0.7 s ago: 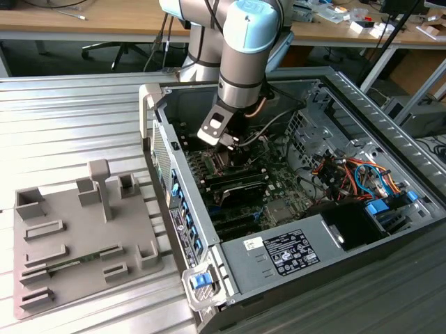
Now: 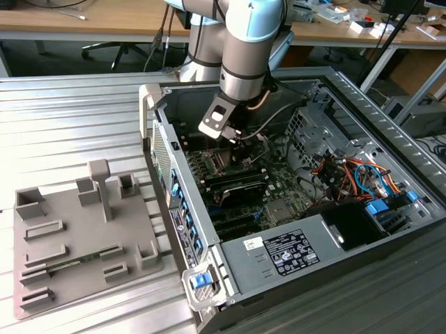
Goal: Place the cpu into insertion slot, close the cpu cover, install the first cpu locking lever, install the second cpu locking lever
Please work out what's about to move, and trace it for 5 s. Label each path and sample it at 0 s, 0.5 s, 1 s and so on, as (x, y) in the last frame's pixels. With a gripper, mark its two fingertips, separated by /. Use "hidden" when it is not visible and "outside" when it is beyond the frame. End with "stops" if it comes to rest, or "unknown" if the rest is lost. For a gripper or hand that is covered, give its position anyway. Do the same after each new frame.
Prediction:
gripper: (233, 163)/(223, 147) (232, 161)/(224, 149) (230, 158)/(228, 153) (229, 157)/(229, 156) (230, 155)/(229, 155) (233, 146)/(233, 146) (234, 146)/(234, 146) (235, 142)/(235, 142) (234, 137)/(234, 137) (237, 141)/(237, 141) (237, 142)/(237, 142)

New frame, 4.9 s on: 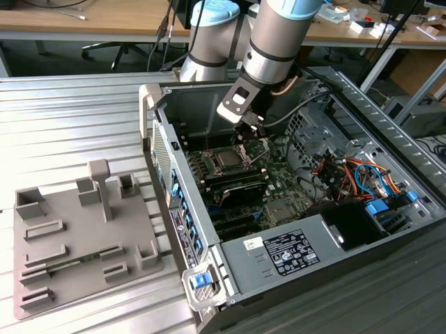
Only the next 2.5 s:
gripper: (237, 142)/(237, 142) (237, 142)/(237, 142) (239, 142)/(238, 142) (244, 141)/(244, 141) (250, 139)/(250, 139) (257, 138)/(257, 137)

